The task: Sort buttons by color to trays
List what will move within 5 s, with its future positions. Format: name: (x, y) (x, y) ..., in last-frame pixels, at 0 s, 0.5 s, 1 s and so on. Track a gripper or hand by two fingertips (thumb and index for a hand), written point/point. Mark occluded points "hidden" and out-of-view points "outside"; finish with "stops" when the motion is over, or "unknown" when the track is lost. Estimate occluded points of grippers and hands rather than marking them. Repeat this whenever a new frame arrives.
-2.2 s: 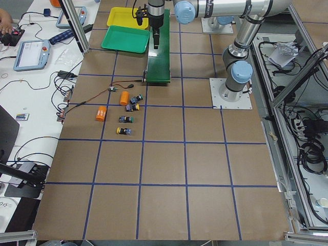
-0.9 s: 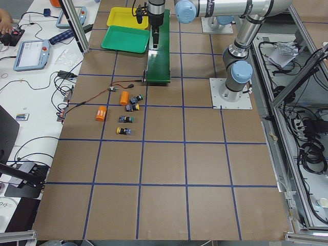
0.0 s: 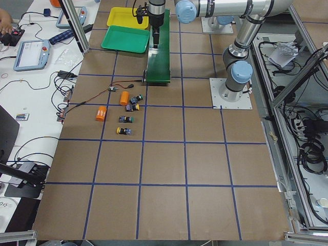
orange cylinder with white print: (101, 113) (101, 113) (101, 113) (101, 113) (101, 113) (101, 113) (101, 113) (101, 113) (101, 113) (102, 109) (103, 105)
robot's left gripper: (155, 49)/(154, 38) (152, 53)/(151, 43) (140, 67)/(140, 56) (120, 80)/(122, 68) (103, 99)/(106, 87) (95, 113)/(98, 101) (95, 118)/(98, 105) (96, 118)/(99, 106) (96, 118)/(99, 106) (97, 120)/(101, 108) (100, 116)/(103, 104)

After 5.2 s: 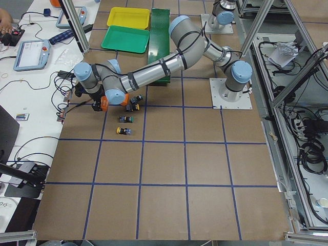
orange cylinder with white print: (104, 104) (121, 89) (138, 75) (147, 70) (152, 70) (156, 70) (156, 69) (156, 68) hidden hidden hidden
robot's left gripper: (101, 111)/(104, 100) (112, 86)/(114, 75) (136, 78)/(138, 67) (147, 77)/(149, 67) (152, 76)/(154, 66) (152, 76)/(155, 65) (147, 72)/(149, 61) (132, 79)/(135, 68) (122, 95)/(124, 83) (119, 100)/(122, 88) (120, 101)/(123, 89)

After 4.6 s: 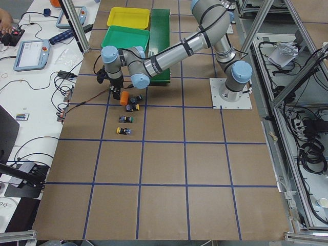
orange cylinder with white print: hidden hidden hidden (157, 59) (157, 57) (157, 56) (157, 54) (157, 52) (157, 51) (157, 49) (157, 48)
plain orange cylinder: (124, 98) (124, 98) (124, 98) (124, 96) (125, 93) (125, 89) (136, 82) (149, 74) (156, 70) stops
human hand: (12, 28)/(10, 33) (12, 28)/(10, 33) (12, 28)/(10, 33) (12, 28)/(10, 33) (12, 28)/(10, 33) (12, 28)/(10, 33) outside outside outside outside (6, 26)/(2, 30)
robot's left gripper: (119, 100)/(122, 88) (120, 101)/(123, 90) (121, 102)/(123, 91) (121, 104)/(124, 92) (122, 103)/(124, 92) (122, 96)/(124, 85) (135, 79)/(137, 68) (149, 76)/(150, 66) (154, 76)/(156, 65) (154, 74)/(156, 64) (152, 72)/(153, 61)

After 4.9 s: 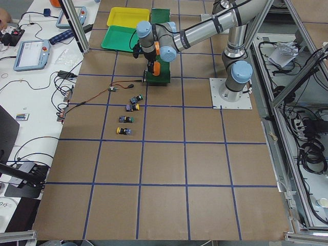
orange cylinder with white print: (157, 48) (157, 46) (157, 45) (157, 43) (157, 42) (158, 40) (158, 39) (158, 38) hidden hidden hidden
plain orange cylinder: (156, 69) (156, 66) (156, 65) (157, 63) (157, 61) (158, 59) (159, 57) (159, 56) hidden hidden hidden
yellow push button: (124, 131) (124, 131) (124, 131) (124, 131) (124, 131) (124, 131) (124, 131) (126, 123) (131, 103) (136, 83) (141, 73)
robot's left gripper: (152, 72)/(154, 61) (145, 81)/(145, 69) (132, 103)/(134, 90) (124, 123)/(127, 110) (124, 134)/(127, 121) (126, 137)/(129, 124) (126, 137)/(130, 125) (126, 134)/(128, 129) (128, 116)/(129, 111) (135, 85)/(136, 80) (148, 74)/(149, 70)

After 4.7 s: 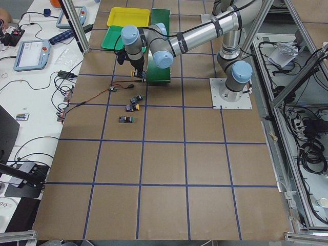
orange cylinder with white print: hidden hidden (158, 30) (158, 29) (158, 28) (158, 26) (158, 25) (158, 24) (158, 22) (158, 21) (158, 20)
plain orange cylinder: hidden hidden (159, 48) hidden hidden hidden hidden (159, 41) (159, 39) (159, 38) (160, 36)
yellow push button: (138, 74) (145, 72) (151, 71) (154, 71) (155, 71) hidden hidden hidden hidden (156, 62) (156, 60)
robot's left gripper: (142, 77)/(143, 73) (151, 73)/(152, 69) (155, 74)/(156, 70) (157, 74)/(158, 70) (156, 73)/(159, 62) (148, 82)/(150, 72) (131, 102)/(135, 90) (121, 117)/(125, 104) (121, 124)/(124, 112) (122, 126)/(126, 114) (125, 124)/(126, 119)

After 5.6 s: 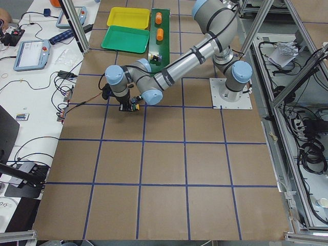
orange cylinder with white print: (158, 18) (158, 17) (158, 16) (158, 15) (159, 14) (159, 12) (159, 11) (159, 10) (159, 9) stops
plain orange cylinder: (160, 34) (160, 33) (160, 32) (160, 30) (160, 29) (160, 28) (160, 26) (160, 25) (160, 24) (160, 23) (160, 21)
yellow push button: (156, 58) (156, 56) (156, 55) (156, 53) (156, 52) (156, 50) (156, 48) (157, 47) (157, 45) (157, 44) (157, 42)
green push button: (127, 108) (137, 94) (148, 80) (155, 71) (155, 71) (156, 71) (156, 70) (156, 68) (156, 67) (157, 65) (157, 63)
robot's left gripper: (126, 111)/(128, 107) (139, 86)/(140, 82) (151, 75)/(152, 71) (154, 75)/(155, 71) (154, 76)/(156, 72) (151, 76)/(154, 65) (141, 83)/(144, 72) (132, 103)/(135, 91) (129, 111)/(132, 99) (130, 112)/(132, 104) (130, 113)/(132, 105)
robot's right gripper: outside outside outside outside outside outside outside outside outside outside (165, 8)/(164, 1)

